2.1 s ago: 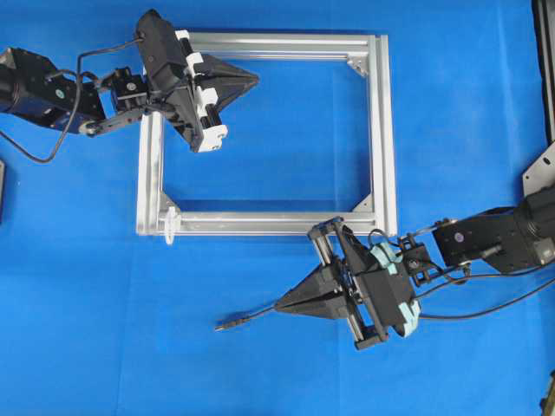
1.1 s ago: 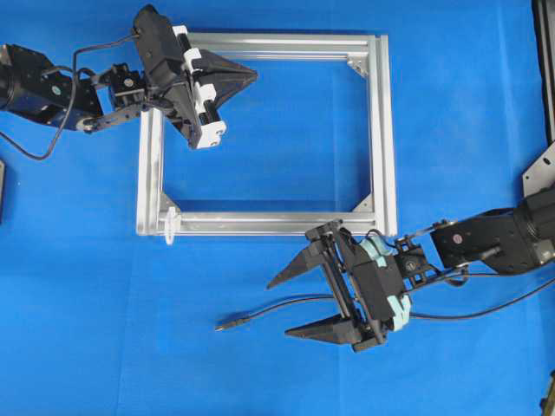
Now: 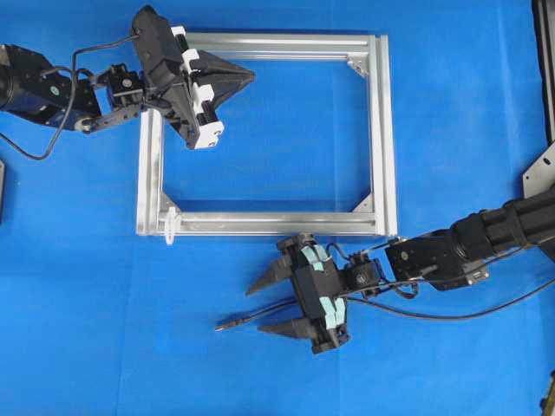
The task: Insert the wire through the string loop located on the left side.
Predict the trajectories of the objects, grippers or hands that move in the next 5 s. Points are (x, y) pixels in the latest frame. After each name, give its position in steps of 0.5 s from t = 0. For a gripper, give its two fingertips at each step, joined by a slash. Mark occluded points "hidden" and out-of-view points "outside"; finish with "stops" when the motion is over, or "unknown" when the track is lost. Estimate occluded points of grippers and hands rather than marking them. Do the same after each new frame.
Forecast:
black wire with plug: (387, 310) (385, 309) (384, 306) (383, 302) (383, 302) (383, 302) (383, 301) (384, 291) (385, 263) (384, 254) (372, 249)
robot's right gripper: (260, 334)/(250, 296) (255, 315)/(255, 314) (255, 314)/(254, 313) (257, 311)/(257, 310) (257, 311)/(257, 310) (257, 311)/(257, 310) (257, 311)/(257, 310) (260, 289)/(259, 288) (264, 231)/(264, 230) (265, 224)/(265, 223) (233, 222)/(233, 221)

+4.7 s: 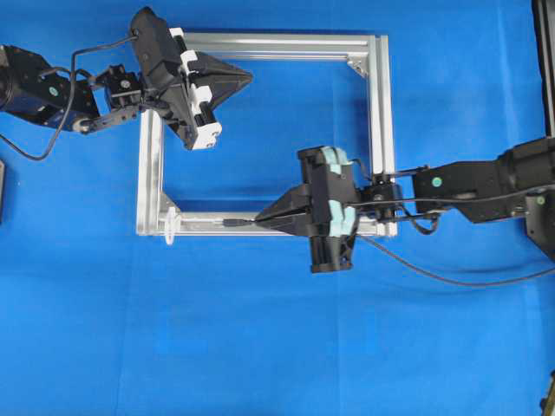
black wire with plug: (382, 250) (366, 249) (362, 248) (362, 248) (362, 248) (362, 248) (362, 248) (358, 248) (348, 251) (341, 254) (340, 254)
robot's left gripper: (252, 74)/(254, 77) (252, 74)/(254, 77) (252, 74)/(254, 77) (254, 73)/(255, 77) (254, 73)/(255, 77) (253, 73)/(255, 77) (253, 73)/(255, 77) (254, 73)/(255, 77) (253, 73)/(255, 77) (253, 74)/(255, 77) (230, 79)/(232, 83)
robot's right gripper: (259, 224)/(258, 223) (223, 220)/(223, 219) (216, 220)/(216, 219) (216, 220)/(216, 219) (216, 220)/(216, 219) (216, 220)/(216, 219) (216, 220)/(216, 219) (214, 221)/(214, 220) (187, 223)/(187, 222) (171, 226)/(171, 225) (171, 227)/(171, 226)

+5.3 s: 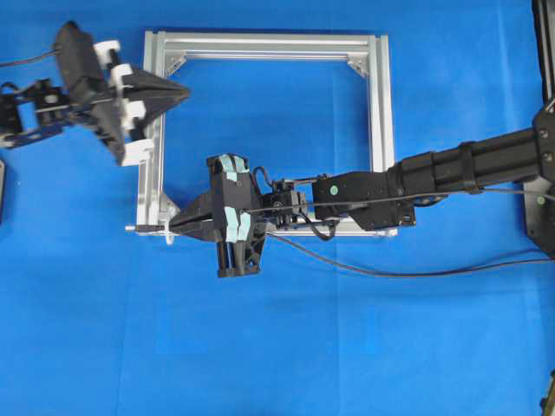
robot's left gripper: (183, 90)/(184, 93) (148, 89)/(149, 92) (147, 164)/(147, 168) (140, 221)/(139, 225) (146, 194)/(134, 255) (153, 203)/(143, 258) (156, 204)/(146, 259) (156, 204)/(146, 259) (154, 214)/(147, 250) (153, 229)/(152, 238) (155, 229)/(153, 238)
robot's right gripper: (171, 226)/(171, 225) (171, 227)/(171, 226) (171, 227)/(171, 226) (171, 227)/(171, 226) (171, 227)/(171, 226) (171, 227)/(171, 226) (171, 227)/(171, 226) (171, 227)/(171, 226) (171, 227)/(171, 226) (171, 230)/(171, 229) (172, 243)/(173, 211)

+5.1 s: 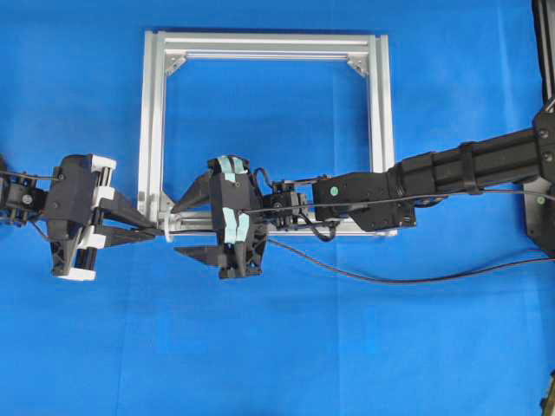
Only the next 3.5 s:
black wire with plug: (340, 260) (326, 262) (316, 260) (308, 257) (299, 254) (309, 249) (316, 247) (316, 247)
robot's left gripper: (154, 229)/(153, 238) (132, 230)/(130, 239) (91, 228)/(90, 237) (73, 217)/(72, 226) (72, 216)/(71, 226) (62, 199)/(60, 238) (85, 191)/(77, 234) (95, 183)/(84, 228)
robot's right gripper: (173, 254)/(175, 203) (183, 254)/(185, 201) (184, 254)/(186, 201) (184, 254)/(186, 201) (184, 254)/(186, 201) (180, 253)/(181, 197) (176, 244)/(178, 183) (176, 243)/(178, 180)

